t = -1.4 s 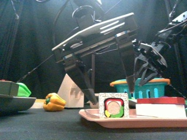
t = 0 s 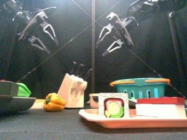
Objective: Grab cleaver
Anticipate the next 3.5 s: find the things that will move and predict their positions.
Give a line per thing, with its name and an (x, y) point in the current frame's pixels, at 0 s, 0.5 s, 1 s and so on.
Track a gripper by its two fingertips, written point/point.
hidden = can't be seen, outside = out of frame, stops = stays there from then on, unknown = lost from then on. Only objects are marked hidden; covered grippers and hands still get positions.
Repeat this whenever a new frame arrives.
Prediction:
left gripper: (49, 53)/(58, 46) (47, 61)/(52, 55) (41, 66)/(46, 62) (41, 67)/(46, 63) stops
right gripper: (96, 48)/(103, 56) (78, 47)/(87, 53) (66, 49)/(77, 54) (67, 58)/(77, 62) (68, 64)/(77, 67) (69, 66)/(76, 67) (70, 67)/(75, 68) (70, 68)/(74, 69)

